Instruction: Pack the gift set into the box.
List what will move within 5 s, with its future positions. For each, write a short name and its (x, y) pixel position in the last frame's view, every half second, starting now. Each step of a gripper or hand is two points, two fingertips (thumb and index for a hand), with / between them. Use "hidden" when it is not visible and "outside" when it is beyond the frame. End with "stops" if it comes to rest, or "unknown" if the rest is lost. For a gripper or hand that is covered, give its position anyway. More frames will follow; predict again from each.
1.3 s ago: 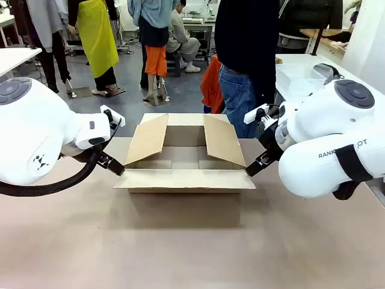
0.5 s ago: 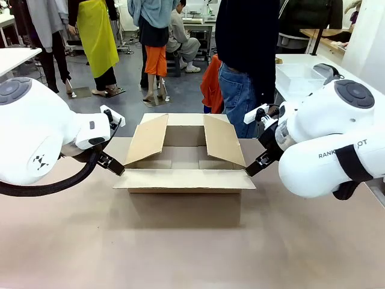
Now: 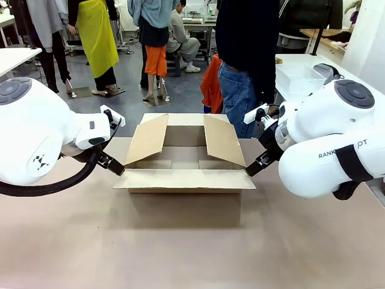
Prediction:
hand on the left: (275, 113)/(269, 116) (275, 113)/(268, 116) (274, 113)/(267, 117) (275, 107)/(267, 111) (295, 87)/(289, 92) (320, 87)/(315, 93) (319, 72)/(315, 79) outside outside outside outside
robot's left gripper: (120, 174)/(99, 160) (120, 174)/(99, 160) (118, 171)/(97, 157) (77, 129)/(54, 124) outside outside (60, 100)/(49, 110) (128, 107)/(107, 107) (140, 107)/(117, 109) (164, 106)/(137, 111) (174, 119)/(146, 120)
robot's right gripper: (268, 157)/(248, 172) (268, 157)/(248, 172) (275, 151)/(254, 164) (322, 138)/(303, 138) outside outside (355, 129)/(332, 122) (253, 139)/(225, 150) (251, 136)/(222, 144) (237, 141)/(210, 145) (237, 140)/(209, 144)

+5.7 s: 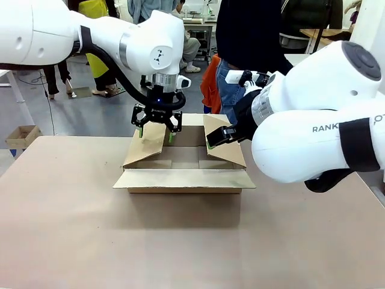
robot's left gripper: (170, 141)/(143, 136) (156, 133)/(129, 126) (139, 123)/(110, 117) (124, 127)/(94, 127) (121, 138)/(93, 146) (121, 135)/(93, 141) stops
robot's right gripper: (237, 140)/(209, 144) (237, 140)/(209, 144) (237, 140)/(209, 144) (237, 140)/(209, 144) (236, 140)/(209, 144) (247, 137)/(218, 146) (223, 123)/(192, 133) (218, 141)/(192, 149) (231, 129)/(205, 138) (259, 118)/(231, 126) (289, 137)/(259, 137)

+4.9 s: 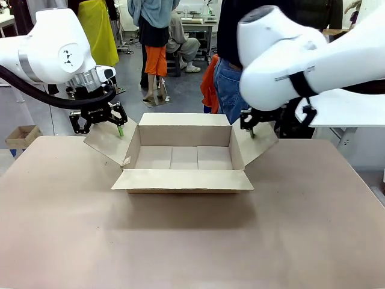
white plastic basket: hidden hidden hidden hidden hidden hidden hidden hidden (255, 87) (226, 86) (190, 99)
grey CAMPUS pencil case: hidden hidden hidden hidden hidden hidden hidden hidden hidden (232, 85) (200, 98)
small white box: hidden hidden hidden hidden hidden hidden hidden hidden (236, 82) (207, 81) (167, 94)
hand on the left: outside outside outside outside outside outside outside (242, 73)/(240, 86) (231, 72)/(232, 84) (194, 68)/(191, 81) (153, 79)/(146, 88)

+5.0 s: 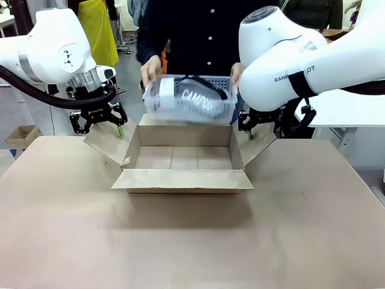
white plastic basket: (190, 99) (180, 145) (181, 155) stops
grey CAMPUS pencil case: (200, 98) (191, 144) (192, 156) stops
small white box: (167, 94) (156, 141) (158, 155) (158, 155) (158, 155) (158, 155) (158, 155) (158, 155) hidden hidden hidden
black pen: (156, 105) (146, 152) (148, 162) (148, 162) (148, 162) (148, 162) (148, 162) (148, 162) hidden hidden hidden
hand on the left: (153, 79)/(146, 88) (143, 129)/(132, 138) (160, 131)/(135, 143) outside outside outside outside (132, 122)/(125, 122) (150, 122)/(145, 135) (135, 126)/(139, 144) (110, 131)/(127, 150)
hand on the right: (233, 82)/(238, 90) (222, 129)/(229, 135) (216, 132)/(230, 145) (221, 131)/(230, 141) (225, 131)/(230, 139) (228, 130)/(232, 139) (227, 130)/(231, 138) (248, 117)/(253, 124) (226, 118)/(224, 133) (219, 123)/(225, 137) (218, 127)/(237, 138)
robot's left gripper: (121, 135)/(93, 141) (121, 135)/(93, 141) (121, 135)/(93, 141) (122, 134)/(94, 141) (89, 110)/(76, 130) (69, 129)/(74, 153) (63, 122)/(64, 146) stops
robot's right gripper: (281, 134)/(252, 137) (281, 134)/(252, 137) (281, 134)/(252, 137) (279, 134)/(250, 136) (281, 123)/(253, 118) (281, 123)/(253, 118) (281, 124)/(254, 116) (313, 126)/(299, 101) (330, 143)/(321, 114) (327, 135)/(317, 106) (327, 135)/(318, 106)

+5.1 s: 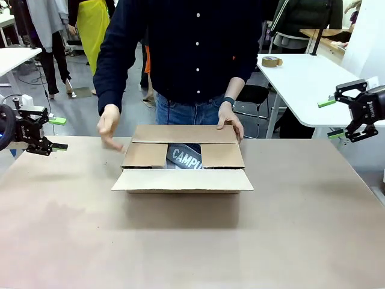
brown cardboard box: (183, 159) (182, 160) (181, 161) (184, 175) (180, 175) stops
hand on the left: (105, 132)/(124, 152) (126, 140)/(131, 161) (147, 148)/(137, 170) (158, 129)/(140, 143) (162, 129)/(144, 142) stops
hand on the right: (218, 128)/(240, 138) (205, 129)/(222, 135) (192, 129)/(204, 132) (213, 157)/(227, 171) (212, 147)/(224, 166) (211, 134)/(221, 150) stops
robot's left gripper: (64, 125)/(65, 148) (64, 125)/(65, 148) (64, 125)/(65, 148) (64, 125)/(65, 148) (64, 125)/(65, 148) (120, 112)/(120, 128) (136, 118)/(133, 131) (140, 102)/(141, 105) (136, 90)/(138, 85) (155, 119)/(158, 103) (165, 135)/(167, 117)
robot's right gripper: (327, 135)/(318, 106) (327, 135)/(318, 106) (327, 135)/(318, 106) (327, 135)/(318, 106) (327, 135)/(318, 106) (266, 132)/(253, 110) (235, 132)/(220, 115) (211, 93)/(201, 84) (200, 102)/(193, 103) (192, 122)/(190, 135) (186, 136)/(190, 153)

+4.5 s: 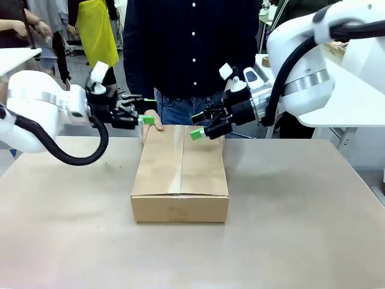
brown tape roll: (271, 61) (271, 61) (271, 61) (271, 61) (271, 61) (271, 61) (271, 61) (262, 58) (251, 53) (228, 66) (205, 80)
hand on the left: (162, 129)/(143, 143) (162, 129)/(143, 143) (162, 129)/(144, 143) (162, 130)/(144, 143) (158, 127)/(146, 132) (191, 128)/(185, 134) (218, 122)/(213, 128) (236, 88)/(236, 94) (251, 46)/(259, 54) (225, 60)/(228, 70) (198, 73)/(197, 85)
hand on the right: (211, 134)/(222, 150) (211, 134)/(222, 149) (211, 134)/(222, 149) (212, 134)/(222, 148) (214, 129)/(221, 136) (230, 112)/(235, 118) (257, 69)/(260, 65) (256, 55)/(262, 51) (247, 49)/(258, 49) (229, 63)/(233, 58) (211, 77)/(208, 67)
robot's left gripper: (155, 119)/(158, 103) (165, 135)/(167, 117) (161, 154)/(166, 137) (158, 159)/(163, 143) stops
robot's right gripper: (192, 122)/(190, 135) (186, 136)/(190, 153) (194, 137)/(196, 152) (197, 146)/(198, 159) stops

